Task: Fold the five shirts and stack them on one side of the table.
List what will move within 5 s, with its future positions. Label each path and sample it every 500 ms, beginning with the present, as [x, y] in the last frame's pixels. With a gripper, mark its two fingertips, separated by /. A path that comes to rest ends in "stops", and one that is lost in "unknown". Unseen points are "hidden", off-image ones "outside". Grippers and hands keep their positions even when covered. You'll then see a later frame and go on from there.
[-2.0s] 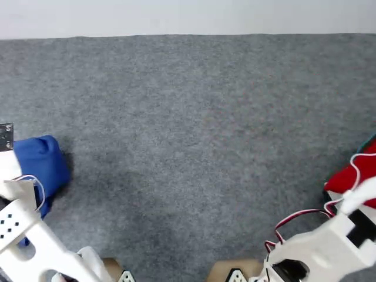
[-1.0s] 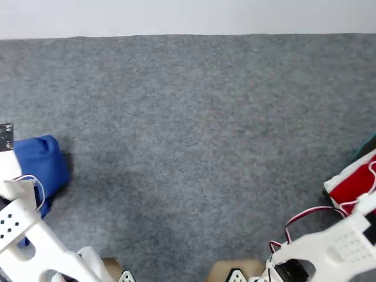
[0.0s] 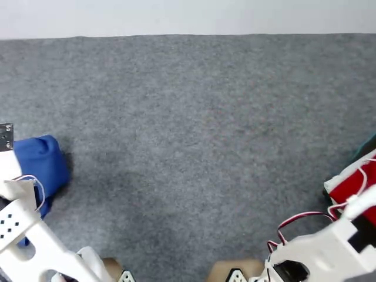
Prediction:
blue printed T-shirt: [29, 179] [29, 179] [29, 179] [29, 179] [29, 179] [29, 179] [29, 179] [30, 179] [30, 179] [31, 170] [94, 116]
left gripper: [28, 197]/[15, 197] [28, 197]/[15, 197] [28, 197]/[15, 197] [28, 197]/[15, 197] [28, 197]/[15, 197] [28, 197]/[15, 197] [28, 196]/[13, 196] [34, 193]/[15, 190] [43, 190]/[20, 183] [36, 172]/[27, 168] [88, 113]/[82, 111]
right gripper: outside outside [373, 167]/[375, 172] [375, 170]/[375, 175] [364, 171]/[372, 176] [367, 168]/[375, 174] outside outside [355, 197]/[369, 199] [349, 202]/[361, 202] [347, 204]/[359, 204]

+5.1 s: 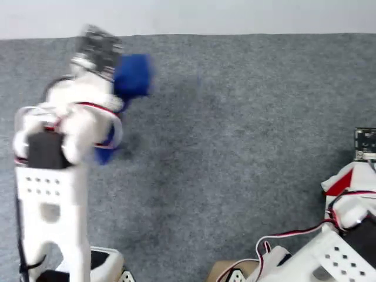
blue printed T-shirt: [109, 103] [162, 153] [155, 155] [148, 157] [141, 160] [137, 159] [133, 158] [103, 170] [81, 181] stops
left gripper: [101, 100]/[95, 98] [154, 141]/[149, 137] [150, 141]/[140, 135] [145, 141]/[132, 134] [141, 141]/[123, 132] [129, 132]/[116, 127] [116, 124]/[109, 121] [52, 150]/[47, 149] [27, 162]/[18, 160] [86, 155]/[68, 148] [152, 194]/[133, 180]
right gripper: [347, 204]/[358, 204] [347, 204]/[358, 204] [347, 204]/[358, 204] [347, 204]/[358, 204] [347, 204]/[358, 204] [347, 204]/[358, 204] [347, 204]/[358, 204] [339, 202]/[351, 202] [334, 201]/[345, 200] stops

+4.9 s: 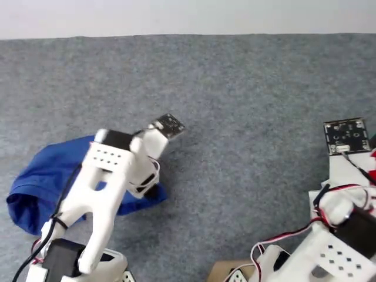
blue printed T-shirt: [81, 182] [81, 182] [81, 182] [81, 182] [81, 182] [82, 182] [81, 182] [76, 182] [72, 183] [75, 186] [75, 186]
left gripper: [152, 194]/[132, 179] [153, 195]/[134, 181] [119, 177]/[109, 172] [139, 194]/[123, 182] [138, 196]/[128, 188] [128, 183]/[122, 178] [109, 176]/[104, 172] [85, 176]/[78, 174] [76, 182]/[66, 179] [113, 193]/[95, 183] [117, 198]/[100, 187]
right gripper: [333, 202]/[345, 200] [332, 203]/[344, 202] [332, 203]/[344, 202] [332, 203]/[344, 202] [332, 203]/[344, 202] [332, 203]/[344, 202] [330, 202]/[342, 201] [313, 196]/[325, 193] [277, 185]/[287, 180] stops

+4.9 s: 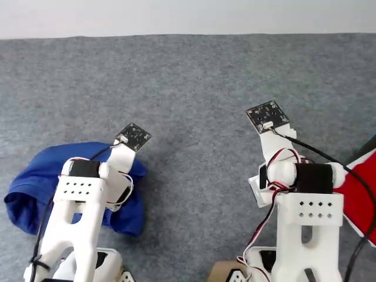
blue printed T-shirt: [75, 186] [76, 186] [74, 186] [67, 190] [62, 195] [62, 195] [62, 195] [62, 195] [63, 194] [76, 175] [94, 146]
left gripper: [117, 200]/[99, 187] [114, 193]/[103, 186] [75, 184]/[69, 182] [21, 176]/[15, 176] outside outside outside outside outside outside outside
right gripper: [275, 183]/[286, 179] [275, 183]/[286, 179] [275, 181]/[286, 176] [258, 175]/[272, 167] [206, 177]/[220, 165] [146, 199]/[156, 183] [123, 231]/[134, 215] [124, 229]/[131, 220] [131, 209]/[134, 205] [163, 163]/[167, 159] [212, 107]/[216, 103]

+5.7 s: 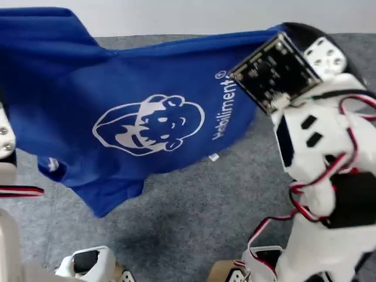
blue printed T-shirt: [120, 105] [140, 125] [150, 167] [159, 168] [169, 158] [173, 150] [173, 145] [173, 139] [174, 144] [176, 157] [177, 165]
left gripper: [0, 41]/[0, 42] outside [0, 118]/[0, 119] [29, 104]/[27, 103] [65, 86]/[61, 85] [83, 77]/[78, 74] [90, 72]/[85, 69] [97, 68]/[92, 64] [105, 82]/[100, 79] [114, 110]/[109, 106] [112, 152]/[107, 148]
right gripper: [281, 28]/[286, 25] [337, 61]/[346, 55] [338, 118]/[346, 110] [310, 118]/[316, 110] [278, 102]/[283, 96] [264, 91]/[268, 86] [262, 85]/[266, 80] [259, 78]/[264, 74] [262, 92]/[265, 87] [267, 119]/[270, 114] [270, 145]/[273, 140]

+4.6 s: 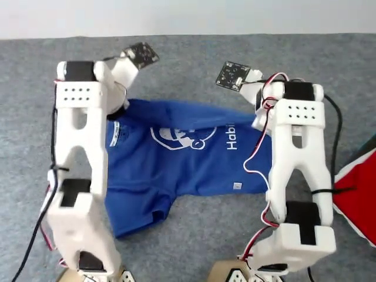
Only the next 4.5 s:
blue printed T-shirt: [176, 160] [177, 166] [178, 168] [179, 168] [179, 168] [179, 168] [182, 166] [184, 164] [187, 162] [187, 162]
left gripper: [116, 115]/[110, 112] [111, 161]/[107, 157] [108, 193]/[103, 188] [105, 199]/[98, 193] [103, 200]/[93, 191] [101, 201]/[88, 189] [99, 194]/[87, 185] [97, 188]/[86, 181] [95, 181]/[85, 177] [94, 179]/[84, 176]
right gripper: [268, 125]/[271, 120] [271, 150]/[273, 145] [271, 157]/[274, 152] [274, 159]/[278, 151] [277, 162]/[284, 150] [281, 164]/[289, 148] [275, 150]/[286, 137] [269, 136]/[282, 127] [263, 122]/[278, 116] [266, 140]/[276, 136]

